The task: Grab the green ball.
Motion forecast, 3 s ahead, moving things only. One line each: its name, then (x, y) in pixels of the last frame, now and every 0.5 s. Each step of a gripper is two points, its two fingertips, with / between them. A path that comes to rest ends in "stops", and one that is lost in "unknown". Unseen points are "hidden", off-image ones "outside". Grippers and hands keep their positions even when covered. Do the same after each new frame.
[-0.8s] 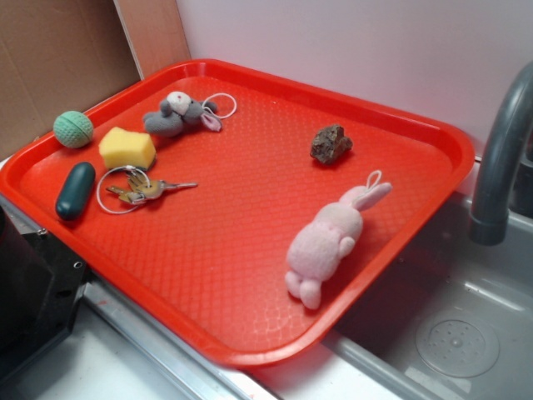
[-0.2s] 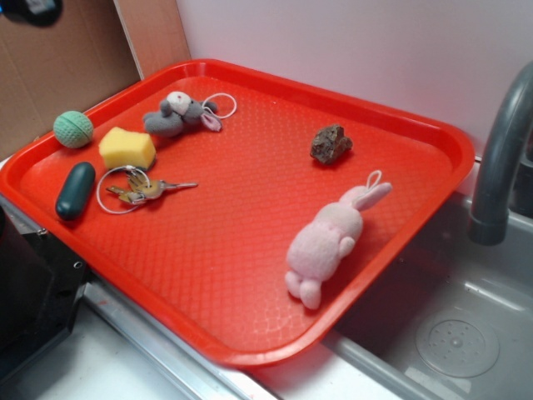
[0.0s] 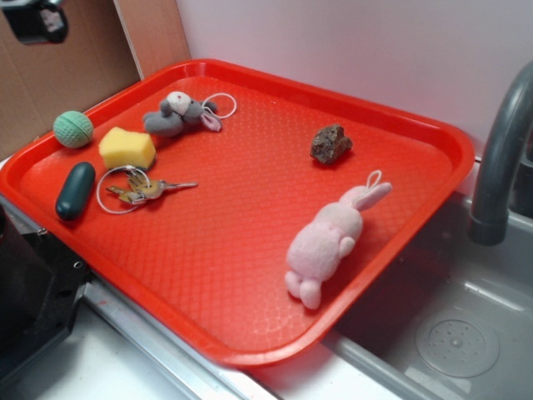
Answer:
green ball: (73, 129) (73, 129) (73, 129) (80, 123) (87, 118) (74, 125) (49, 78)
robot's right gripper: outside/(57, 42) (40, 103)/(100, 83) (39, 117)/(98, 97) (42, 129)/(97, 107) (59, 132)/(104, 115) (62, 130)/(92, 120) (42, 72)/(63, 65)

